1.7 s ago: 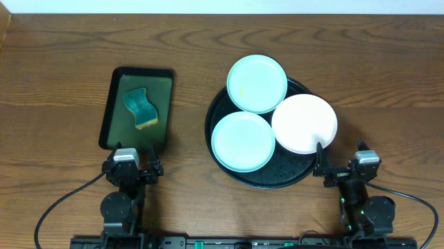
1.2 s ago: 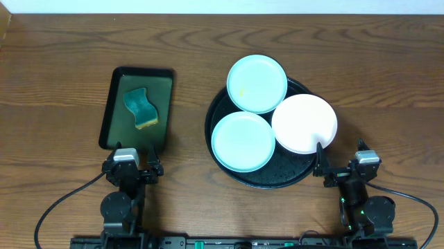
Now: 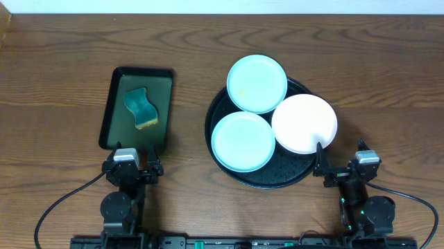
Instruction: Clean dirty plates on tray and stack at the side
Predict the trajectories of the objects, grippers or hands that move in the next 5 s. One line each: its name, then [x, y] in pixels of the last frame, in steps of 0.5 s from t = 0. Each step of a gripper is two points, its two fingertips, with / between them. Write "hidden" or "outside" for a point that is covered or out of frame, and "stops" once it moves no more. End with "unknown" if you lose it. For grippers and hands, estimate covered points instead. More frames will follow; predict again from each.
left gripper: [119, 142]/[153, 145] [119, 142]/[153, 145] [123, 142]/[157, 145] [164, 142]/[188, 151] [141, 131]/[169, 145] [134, 106]/[153, 105] [122, 90]/[138, 88] [123, 98]/[144, 91] [123, 104]/[146, 94] stops

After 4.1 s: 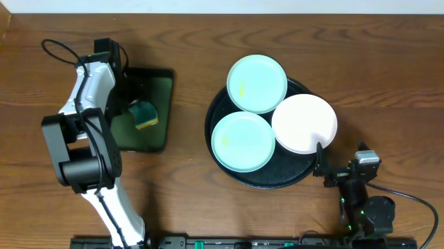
left gripper: [123, 104]/[146, 95] [124, 104]/[147, 95] [125, 104]/[148, 96] [126, 105]/[149, 98] [130, 108]/[147, 104] [128, 110]/[145, 107] [127, 110]/[144, 107] [127, 115]/[146, 111] [126, 110]/[148, 104] [125, 111]/[144, 107] [111, 87]/[127, 84]

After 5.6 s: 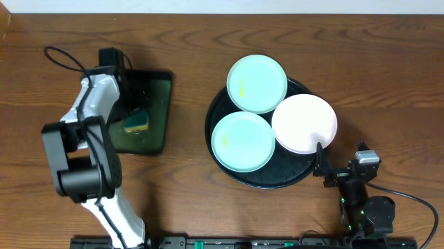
green and yellow sponge: [135, 113] [135, 113] [135, 114] [124, 88] [123, 87] [132, 110] [134, 113] [125, 83] [157, 89] [201, 108] [228, 131]
left gripper: [125, 112]/[146, 107] [125, 113]/[144, 109] [126, 116]/[142, 112] [117, 91]/[131, 87] [117, 90]/[131, 86] [125, 113]/[141, 109] [127, 116]/[143, 112] [119, 86]/[132, 82] [151, 91]/[163, 90] [195, 107]/[205, 111] [221, 130]/[234, 132]

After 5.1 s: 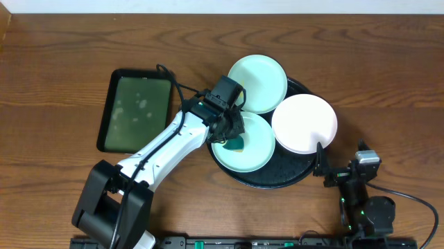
green and yellow sponge: [232, 136] [232, 136] [232, 136] [232, 136] [232, 136] [232, 136] [232, 134] [232, 131] [238, 135] [233, 135] [224, 132]
mint green plate: [243, 142] [243, 142] [243, 142] [243, 142] [243, 142] [243, 142] [243, 142] [243, 142] [238, 138] stops
white plate: [305, 124] [305, 124] [305, 124] [305, 124] [305, 124] [305, 124] [305, 124] [305, 124] [302, 133] [301, 134] [299, 136]
left gripper: [225, 135]/[239, 136] [225, 135]/[239, 136] [225, 135]/[239, 136] [225, 135]/[239, 136] [225, 135]/[239, 136] [225, 135]/[239, 136] [225, 134]/[239, 135] [225, 131]/[239, 133] [231, 134]/[245, 136] [226, 134]/[240, 137] [217, 131]/[231, 134]
right gripper: [319, 142]/[361, 140] [322, 170]/[359, 138] [323, 135]/[367, 116] [290, 120]/[311, 101] [261, 111]/[263, 93] [258, 121]/[263, 108] [258, 126]/[265, 116] [259, 129]/[266, 119] [259, 130]/[265, 122] stops

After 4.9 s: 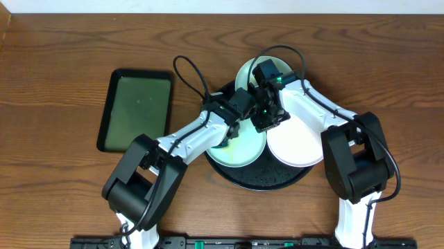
green and yellow sponge: [223, 133] [226, 127] [234, 130] [234, 129] [234, 130] [234, 131] [234, 136] [210, 133] [225, 133] [233, 133] hidden
white plate: [299, 136] [298, 137] [298, 137] [298, 137] [298, 137] [298, 137] [298, 137] [291, 143] [292, 143] stops
round black tray: [261, 133] [260, 133] [260, 133] [260, 133] [260, 133] [260, 133] [260, 133] [253, 136] stops
left gripper: [217, 132]/[230, 136] [220, 127]/[233, 129] [228, 130]/[241, 132] [228, 129]/[241, 131] [228, 130]/[241, 132] [228, 131]/[241, 133] [228, 135]/[241, 137] [205, 131]/[218, 134] [218, 133]/[232, 133] [217, 130]/[231, 130] [194, 120]/[207, 122]

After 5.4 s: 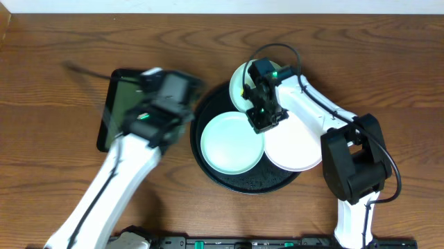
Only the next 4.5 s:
mint green plate: [232, 142] [235, 119] [238, 97] [233, 95] [234, 91] [250, 92] [244, 94] [237, 95] [259, 94] [318, 67]
left gripper: [175, 111]/[187, 115] [131, 123]/[145, 118] [125, 126]/[137, 121] stops
right gripper: [255, 131]/[261, 125] [247, 114]/[252, 108] [241, 88]/[248, 90] [232, 84]/[239, 87] [242, 94]/[248, 91] [276, 79]/[281, 81] [260, 80]/[266, 83] [239, 83]/[246, 87] [270, 88]/[276, 85] [349, 63]/[352, 68]

